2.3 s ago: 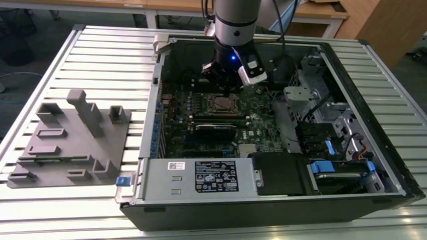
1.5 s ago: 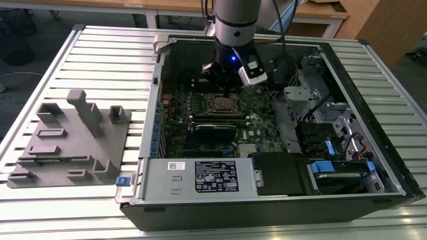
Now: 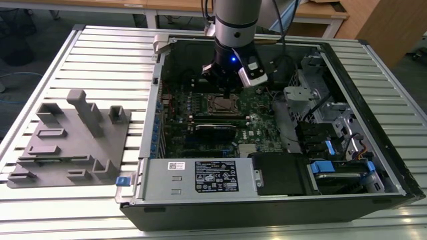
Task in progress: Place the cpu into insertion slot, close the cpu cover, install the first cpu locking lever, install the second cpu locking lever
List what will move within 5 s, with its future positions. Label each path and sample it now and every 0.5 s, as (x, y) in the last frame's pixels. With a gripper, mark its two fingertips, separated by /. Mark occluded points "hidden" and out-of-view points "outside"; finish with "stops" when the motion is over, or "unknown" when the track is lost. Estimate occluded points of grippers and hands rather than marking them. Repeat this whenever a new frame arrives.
gripper: (228, 100)/(227, 100) (228, 101)/(227, 101) (228, 103)/(228, 103) (228, 105)/(228, 105) (229, 107)/(228, 107) stops

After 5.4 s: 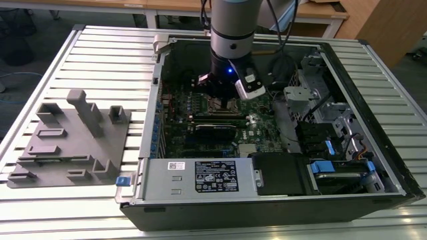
gripper: (225, 109)/(225, 109) (224, 110)/(223, 110) (223, 110)/(223, 110) (223, 112)/(222, 112) (222, 112)/(222, 112) (220, 112)/(219, 112) (218, 114)/(217, 114) (217, 116)/(217, 116) (216, 116)/(216, 116) (214, 116)/(214, 116) (212, 116)/(212, 116)

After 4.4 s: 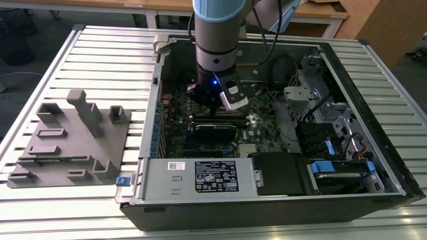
gripper: (215, 116)/(215, 116) (212, 116)/(212, 116) (210, 117)/(210, 117) (209, 117)/(209, 117) (208, 117)/(208, 117) stops

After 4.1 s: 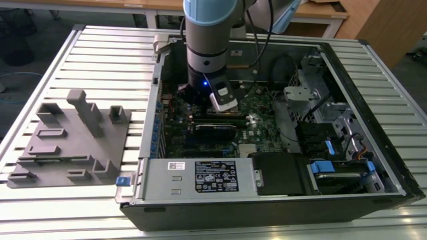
gripper: (206, 116)/(206, 116) (206, 116)/(206, 116) (206, 114)/(206, 114) (206, 113)/(206, 113) (206, 113)/(206, 113) (206, 113)/(206, 113) (206, 113)/(206, 113) (206, 113)/(206, 113) (206, 112)/(206, 112) (206, 109)/(206, 109) (206, 106)/(206, 106)

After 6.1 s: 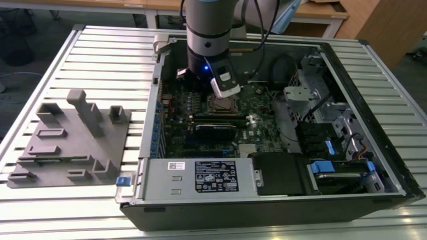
gripper: (206, 104)/(206, 104) (206, 103)/(206, 103) (206, 103)/(206, 103) (207, 103)/(207, 103) (210, 103)/(210, 103) (210, 102)/(210, 102) (210, 102)/(210, 101) (210, 101)/(210, 101) (212, 101)/(211, 101) stops

